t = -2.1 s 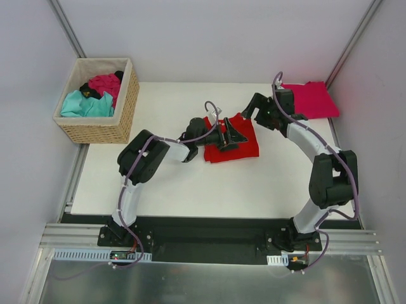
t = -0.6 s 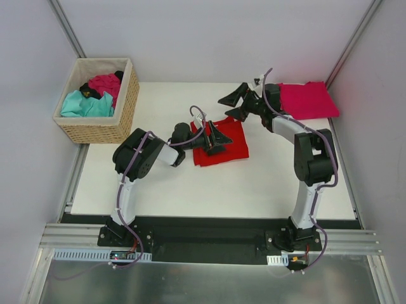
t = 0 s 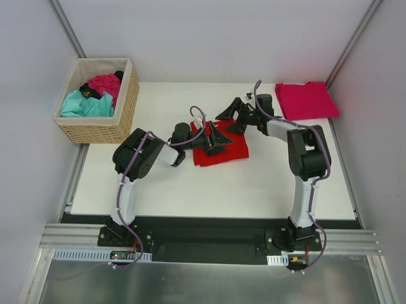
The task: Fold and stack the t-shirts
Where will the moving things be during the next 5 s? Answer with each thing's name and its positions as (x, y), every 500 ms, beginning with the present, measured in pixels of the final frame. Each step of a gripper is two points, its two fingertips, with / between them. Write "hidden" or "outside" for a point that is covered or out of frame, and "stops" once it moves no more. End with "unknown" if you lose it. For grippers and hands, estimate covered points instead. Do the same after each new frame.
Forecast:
magenta folded t-shirt: (306, 101) (306, 101) (306, 101) (306, 101) (306, 101) (306, 101) (305, 103) (298, 113) (284, 132) (278, 142) (277, 144)
robot's left gripper: (226, 148)/(232, 141) (224, 149)/(231, 142) (220, 159)/(228, 153) (223, 156)/(230, 150) (225, 143)/(234, 141) (207, 152)/(220, 149) (205, 152)/(218, 149) (203, 155)/(216, 152) (200, 158)/(212, 155) (193, 157)/(206, 156) (192, 163)/(207, 159)
robot's right gripper: (216, 118)/(225, 128) (213, 117)/(221, 127) (216, 117)/(225, 127) (220, 111)/(232, 119) (270, 77)/(289, 84) (284, 108)/(301, 115) (280, 109)/(297, 117) (268, 123)/(284, 132) (251, 146)/(269, 153) (246, 155)/(265, 161) (234, 123)/(253, 129)

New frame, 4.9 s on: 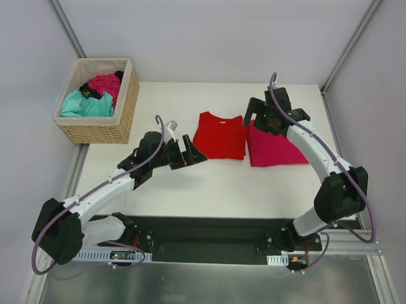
red folded t-shirt: (220, 137) (220, 137) (220, 137) (220, 137) (220, 137) (218, 137) (217, 137) (215, 139) (210, 148) (203, 159) (200, 162)
robot's left gripper: (192, 161)/(206, 158) (196, 163)/(211, 158) (193, 162)/(208, 155) (194, 153)/(208, 146) (194, 153)/(208, 145) (188, 159)/(203, 150) (191, 152)/(205, 142) (195, 150)/(196, 149) (188, 163)/(189, 163) (181, 174)/(182, 173) (179, 176)/(180, 176)
robot's right gripper: (243, 124)/(263, 130) (224, 128)/(241, 133) (227, 125)/(243, 130) (219, 126)/(234, 132) (212, 134)/(225, 141) (209, 134)/(222, 140) (209, 134)/(222, 140) (209, 134)/(221, 140) (211, 141)/(226, 145) (219, 148)/(235, 152) (215, 149)/(230, 153)

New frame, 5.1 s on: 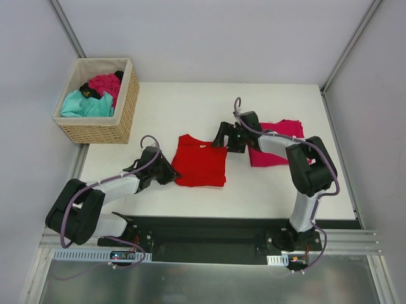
red folded t-shirt: (200, 162) (199, 163) (199, 163) (202, 157) (218, 142) (248, 128) (268, 123) (278, 128) (282, 131) (280, 135) (278, 142)
robot's left gripper: (179, 176)/(179, 176) (178, 176)/(178, 175) (177, 176)/(178, 175) (178, 169)/(179, 169) (195, 146)/(196, 145) (225, 133)/(226, 133) (249, 126)/(250, 126) (263, 141)/(264, 141) (264, 144)/(265, 144) (263, 146)/(264, 146) (258, 152)/(264, 151)
robot's right gripper: (212, 146)/(227, 150) (207, 146)/(220, 150) (214, 153)/(215, 153) (216, 153)/(217, 153) (229, 126)/(229, 126) (269, 113)/(269, 113) (284, 102)/(284, 102) (289, 109)/(289, 109) (291, 112)/(291, 112) (290, 114)/(290, 114) (288, 118)/(293, 123)

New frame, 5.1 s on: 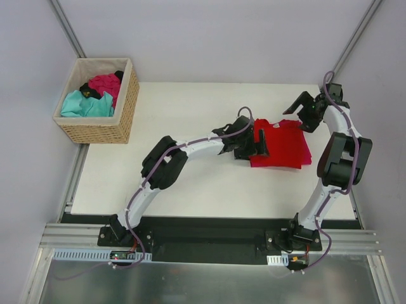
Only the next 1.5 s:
robot's left gripper: (251, 159)/(270, 156) (244, 161)/(263, 159) (204, 144)/(224, 142) (173, 156)/(194, 155)
robot's right gripper: (285, 114)/(298, 127) (283, 100)/(300, 111) (249, 122)/(268, 128) (225, 158)/(244, 156)

